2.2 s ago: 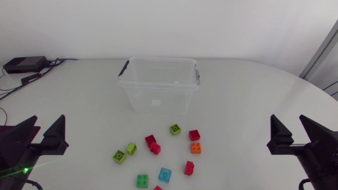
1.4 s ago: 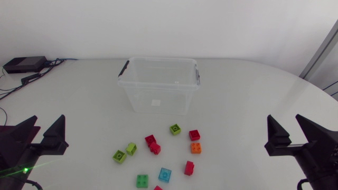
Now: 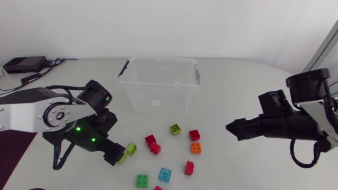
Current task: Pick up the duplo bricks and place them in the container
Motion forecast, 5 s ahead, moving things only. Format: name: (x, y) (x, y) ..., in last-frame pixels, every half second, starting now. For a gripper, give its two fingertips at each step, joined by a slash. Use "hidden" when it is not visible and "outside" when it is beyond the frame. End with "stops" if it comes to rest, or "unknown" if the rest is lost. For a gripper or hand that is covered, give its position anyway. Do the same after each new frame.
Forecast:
lime green duplo brick: (119, 157) hidden hidden (117, 103) (124, 79) (134, 86) (144, 99) (152, 96) stops
red duplo brick: (194, 135) (194, 135) hidden (194, 135) (196, 129) (195, 96) (188, 85) (179, 98) (177, 101) stops
robot's left gripper: (102, 148)/(120, 160) (110, 151)/(124, 162) (116, 157)/(123, 162) (110, 126)/(117, 130) (116, 82)/(124, 85) (128, 65)/(138, 67) (116, 68)/(134, 72) (117, 123)/(133, 137) (121, 144)/(134, 157) (129, 147)/(135, 153) (123, 132)/(127, 136)
robot's right gripper: (224, 130)/(245, 126) (213, 135)/(232, 128) (198, 139)/(216, 131) (187, 142)/(202, 134) (195, 136)/(201, 133) (193, 102)/(201, 99) (184, 66)/(192, 64) (175, 75)/(188, 71) (172, 81)/(194, 70) (181, 129)/(199, 115) (174, 142)/(190, 127)

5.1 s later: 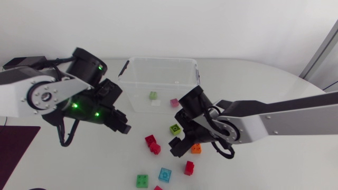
lime green duplo brick: hidden hidden (133, 72) (139, 86) (144, 99) (146, 105) stops
lime green duplo brick: (175, 129) hidden hidden hidden (188, 83) (183, 85) (175, 89) (167, 92) (164, 93) stops
robot's left gripper: (121, 123)/(126, 127) (124, 69)/(130, 72) (132, 67)/(137, 68) (133, 67)/(144, 70) (119, 58)/(138, 63) (123, 111)/(136, 125) (134, 129)/(144, 146) (138, 132)/(145, 149) (141, 136)/(148, 154) (146, 134)/(153, 152) (152, 135)/(155, 142)
robot's right gripper: (174, 146)/(190, 132) (170, 141)/(184, 130) (171, 135)/(182, 128) (175, 135)/(181, 131) (185, 106)/(193, 103) (184, 73)/(192, 70) (170, 78)/(183, 73) (179, 71)/(201, 64) (193, 102)/(214, 93) (197, 123)/(218, 113) (192, 145)/(210, 132)

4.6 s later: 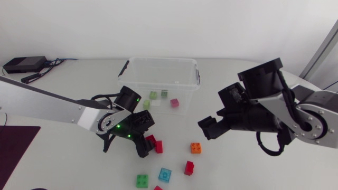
red duplo brick: (151, 140) (150, 135) (139, 94) (133, 61) (135, 55) (137, 58) (141, 81) (142, 94) stops
orange duplo brick: (196, 148) (196, 148) (196, 148) (196, 148) (196, 148) (200, 140) (194, 97) hidden hidden hidden (178, 94)
green duplo brick: (142, 181) (142, 181) (142, 181) (142, 181) (142, 181) (142, 181) (142, 181) (142, 181) (142, 181) (142, 182) (142, 169)
robot's left gripper: (147, 132)/(154, 150) (151, 136)/(154, 142) (138, 99)/(143, 106) (134, 58)/(142, 63) (138, 53)/(145, 57) (140, 56)/(146, 60) (122, 47)/(141, 58) (124, 120)/(134, 141) (137, 158)/(140, 186) (141, 171)/outside (142, 181)/outside
robot's right gripper: (197, 127)/(217, 116) (191, 150)/(209, 137) (187, 153)/(204, 143) (190, 149)/(208, 142) (192, 151)/(203, 147) (195, 145)/(202, 142) (191, 95)/(199, 93) (177, 71)/(185, 70) (175, 68)/(190, 65) (179, 94)/(200, 83) (187, 152)/(200, 130)

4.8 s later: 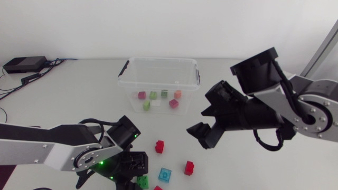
red duplo brick: (160, 147) (160, 147) (160, 147) (160, 147) (160, 147) (160, 147) (160, 147) (160, 147) (160, 147) (160, 147) (159, 139)
green duplo brick: (142, 182) (141, 149) (140, 115) (144, 102) (151, 102) (159, 103) (170, 107) (169, 107) (165, 109) stops
red duplo brick: (189, 168) (189, 168) (189, 168) (192, 151) (196, 121) (197, 91) (189, 68) hidden (176, 101) stops
robot's left gripper: (141, 179)/outside (139, 175)/(139, 185) (135, 125)/(137, 133) (142, 75)/(148, 81) (142, 63)/(148, 66) (130, 58)/(147, 66) (136, 105)/(147, 124) (148, 135)/(152, 158) (153, 135)/(153, 156) (161, 138)/(159, 158) (160, 148)/(159, 156)
robot's right gripper: (186, 134)/(202, 117) (188, 170)/(197, 146) (189, 186)/(195, 161) (188, 176)/(191, 166) (194, 155)/(197, 146) (194, 92)/(200, 86) (182, 70)/(189, 67) (171, 74)/(184, 66) (178, 112)/(195, 95) (193, 151)/(206, 130) outside/(212, 165)

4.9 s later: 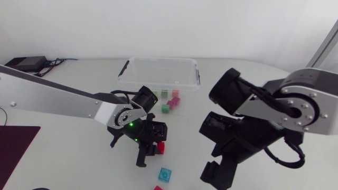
red duplo brick: (161, 148) (151, 106) (142, 64) (142, 52) (150, 89) (157, 101) stops
green duplo brick: hidden hidden hidden hidden hidden (193, 84) (184, 85) (177, 94) stops
robot's left gripper: (160, 148)/(159, 156) (156, 125)/(156, 134) (142, 66)/(146, 73) (140, 51)/(146, 56) (139, 53)/(152, 62) (135, 66)/(152, 79) (137, 124)/(148, 143) (145, 149)/(153, 174) (152, 162)/(149, 189) (163, 160)/(157, 185) (165, 168)/(159, 189)
robot's right gripper: (202, 185)/(214, 159) outside/(212, 181) outside outside (210, 177)/(216, 169) (191, 100)/(199, 95) (178, 72)/(185, 69) (173, 72)/(190, 65) (189, 95)/(209, 83) (209, 121)/(228, 107) (209, 126)/(228, 110)

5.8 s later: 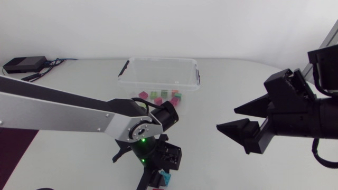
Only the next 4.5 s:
red duplo brick: (158, 101) (158, 101) (158, 101) (158, 101) (158, 101) (158, 101) (158, 101) (158, 101) (165, 102) (166, 102)
translucent blue duplo brick: (164, 178) (159, 137) (153, 96) (148, 55) (139, 51) (143, 56) (147, 57) (149, 61) (143, 95) (141, 103)
robot's left gripper: (167, 175)/(162, 189) (167, 178)/(164, 187) (155, 125)/(154, 134) (146, 53)/(151, 59) (138, 48)/(143, 52) (142, 55)/(147, 58) (146, 55)/(151, 58) (147, 58)/(153, 61) (135, 67)/(150, 77) (112, 68)/(130, 80)
robot's right gripper: (215, 132)/(234, 114) (217, 134)/(236, 115) (201, 145)/(217, 124) (173, 187)/(185, 159) outside/(171, 174) outside/(166, 177) outside/(164, 181) outside/(164, 181) outside/(165, 182) outside/(163, 185)

